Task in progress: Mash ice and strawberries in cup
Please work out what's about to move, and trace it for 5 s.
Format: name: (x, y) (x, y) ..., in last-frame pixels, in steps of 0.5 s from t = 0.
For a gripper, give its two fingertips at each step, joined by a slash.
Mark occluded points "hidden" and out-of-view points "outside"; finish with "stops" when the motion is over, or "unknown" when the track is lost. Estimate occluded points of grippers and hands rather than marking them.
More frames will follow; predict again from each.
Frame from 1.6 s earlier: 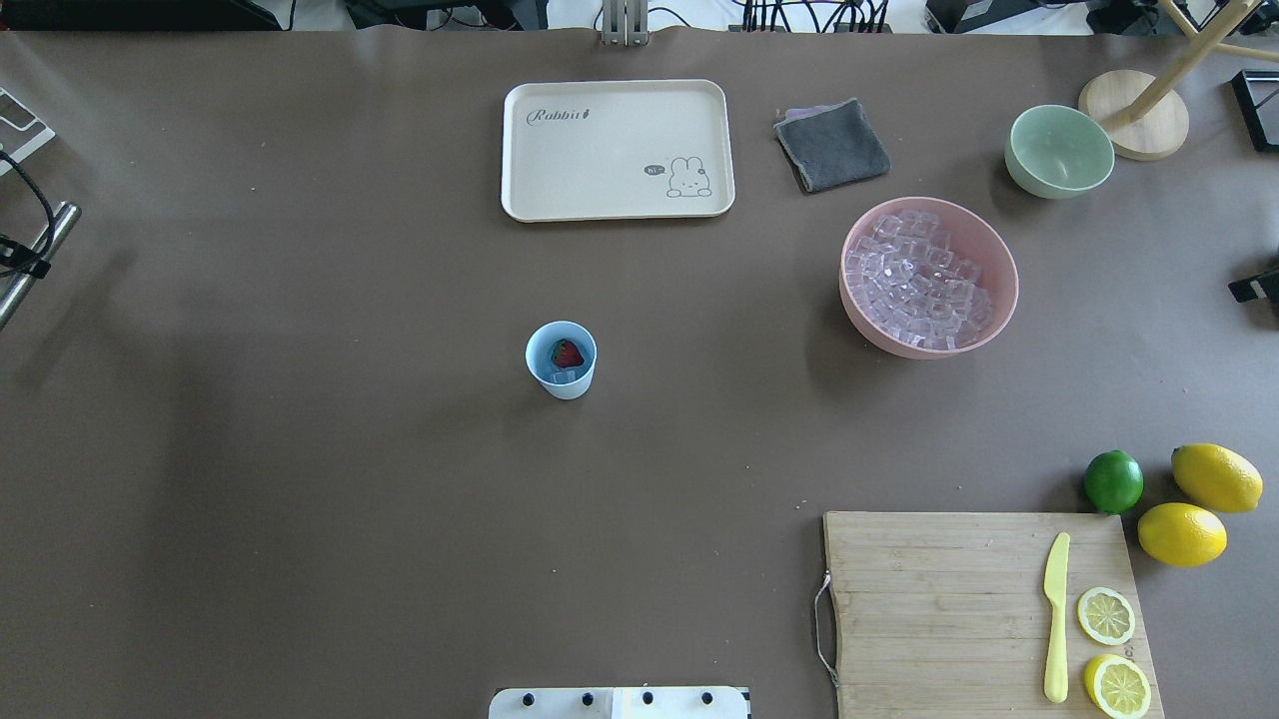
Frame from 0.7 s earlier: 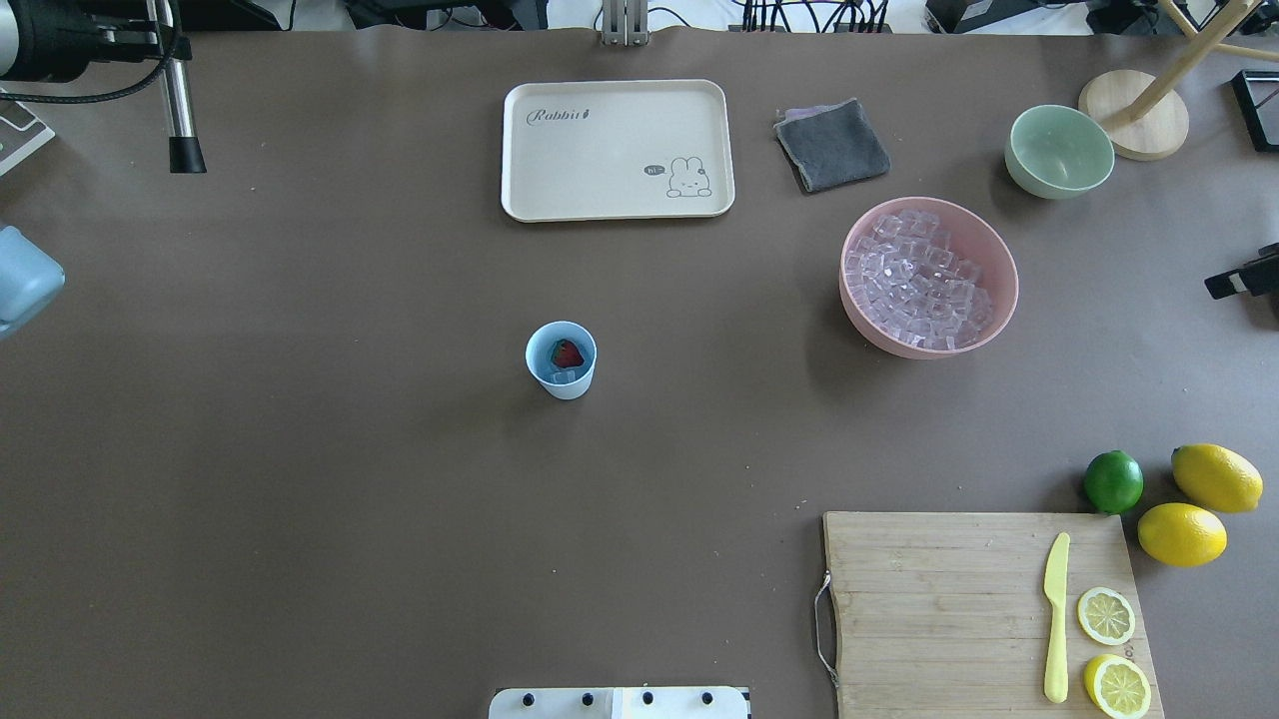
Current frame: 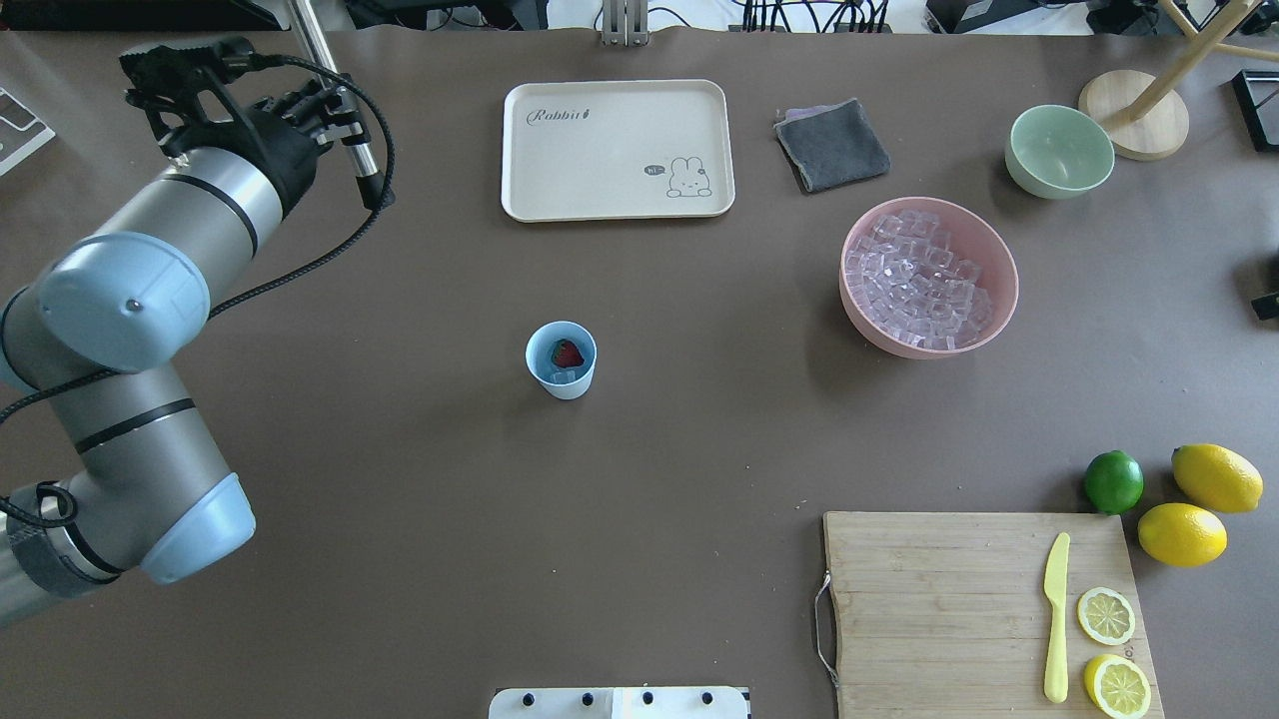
steel muddler with black tip: (338, 100) (435, 151) (522, 201) (532, 241) (541, 277) (543, 286) (539, 263) (539, 271) (539, 271) (538, 260) (419, 193)
robot's left gripper: (325, 84)/(351, 82) (464, 127)/(491, 126) (513, 191)/(540, 190) (521, 228)/(547, 228) (532, 270)/(558, 270) (533, 285)/(558, 285) (531, 249)/(557, 248) (529, 262)/(554, 261) (529, 274)/(554, 274) (530, 260)/(555, 260) (477, 151)/(503, 150)
robot's right gripper: (1258, 309)/outside outside outside outside outside outside outside outside outside outside outside

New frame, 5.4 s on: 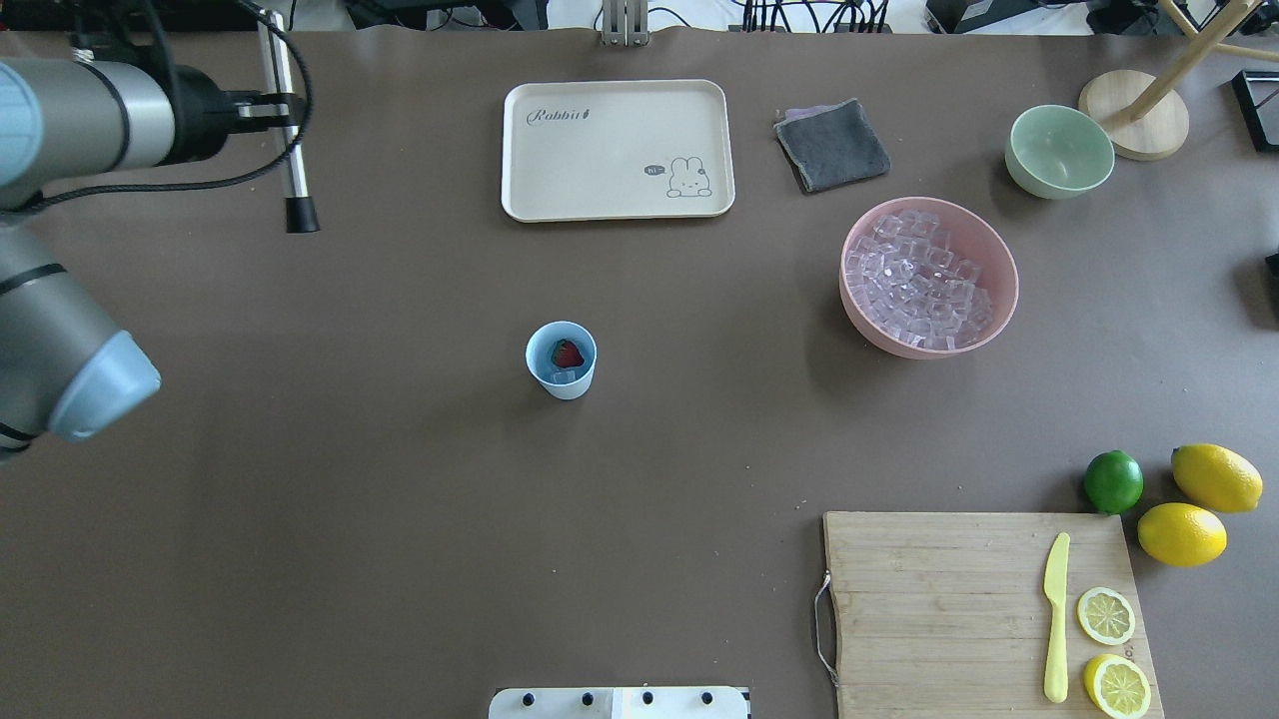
steel muddler with black tip: (288, 122) (188, 195) (88, 269) (34, 315) (21, 332) (30, 339) (50, 342) stops
robot's left gripper: (287, 111)/(310, 110) (56, 194)/(78, 196) (62, 267)/(83, 272) (33, 300)/(54, 304) (17, 322)/(39, 326) (25, 314)/(60, 321) outside/(30, 241) outside outside outside outside
robot's right gripper: (1274, 267)/outside (1274, 271)/outside outside outside outside outside outside outside outside outside outside

